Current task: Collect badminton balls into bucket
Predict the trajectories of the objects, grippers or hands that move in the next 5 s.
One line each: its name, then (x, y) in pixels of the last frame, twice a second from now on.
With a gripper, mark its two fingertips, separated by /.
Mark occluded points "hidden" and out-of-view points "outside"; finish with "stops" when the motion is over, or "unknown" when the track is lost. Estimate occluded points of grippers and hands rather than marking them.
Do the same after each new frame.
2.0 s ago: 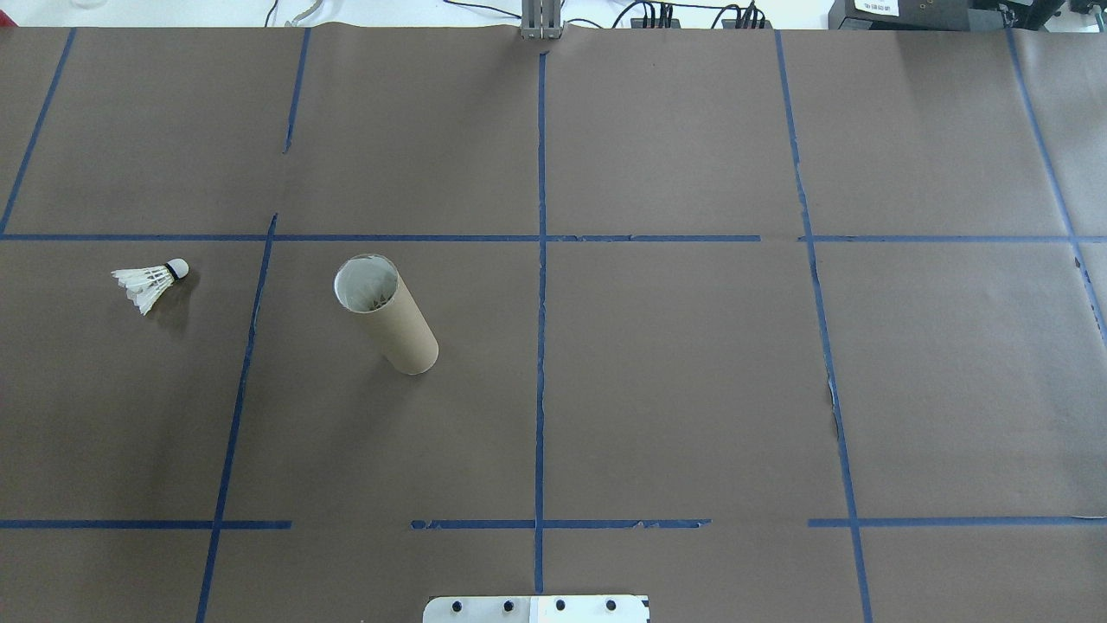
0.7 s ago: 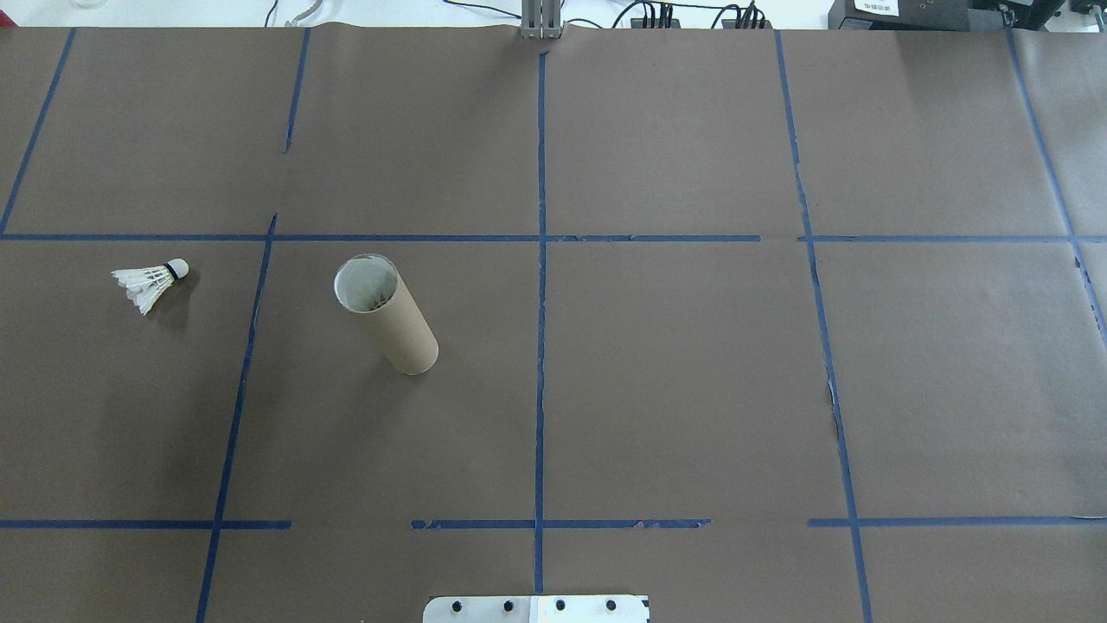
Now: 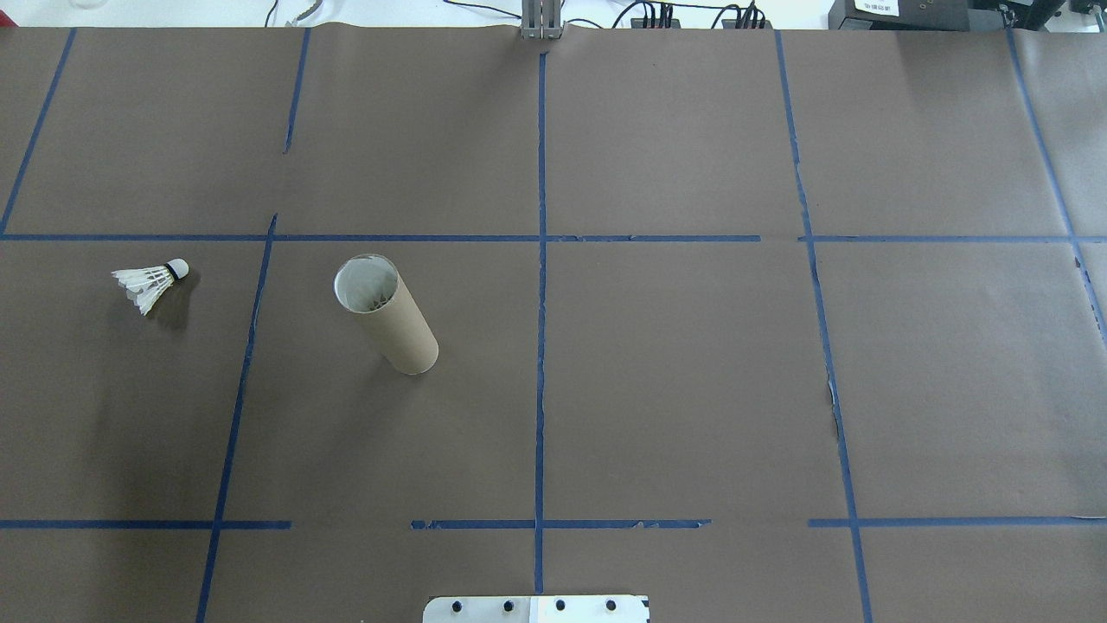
white feather shuttlecock: (150, 284) (150, 284) (150, 284) (150, 284) (152, 283) (158, 287) (170, 286) (176, 250) (160, 222) (160, 213) (202, 194)
black gripper: outside (60, 275)/(26, 309) (129, 254)/(100, 295) (152, 246)/(122, 286) (162, 254)/(137, 282) (161, 273)/(155, 280) (171, 273)/(165, 278) (178, 235)/(172, 240) (160, 205)/(156, 211) (158, 195)/(155, 202) (203, 173)/(199, 182)

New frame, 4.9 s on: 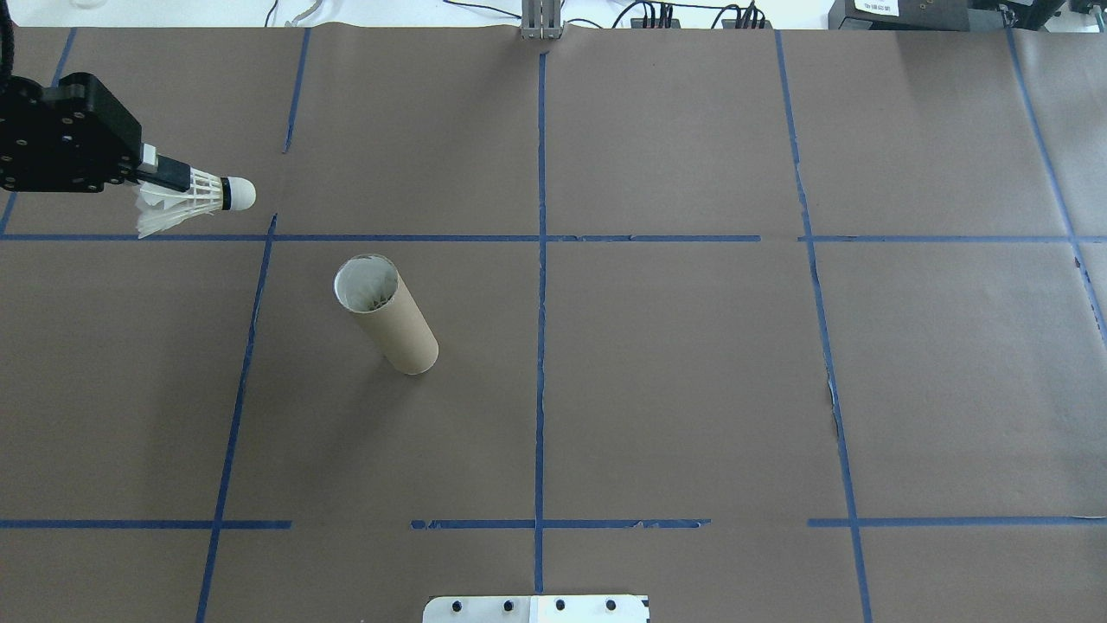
white feather shuttlecock: (190, 197) (263, 176) (290, 186) (311, 212) (335, 209) hidden hidden (365, 279) stops
black gripper: (189, 176)/(185, 185) (273, 155)/(268, 164) (314, 169)/(309, 176) (345, 204)/(338, 208) (360, 209)/(352, 211) (375, 240)/(367, 241) (383, 262)/(375, 264) (393, 279)/(367, 264) (403, 282)/(359, 252) (365, 233)/(322, 205) (202, 157)/(166, 128)

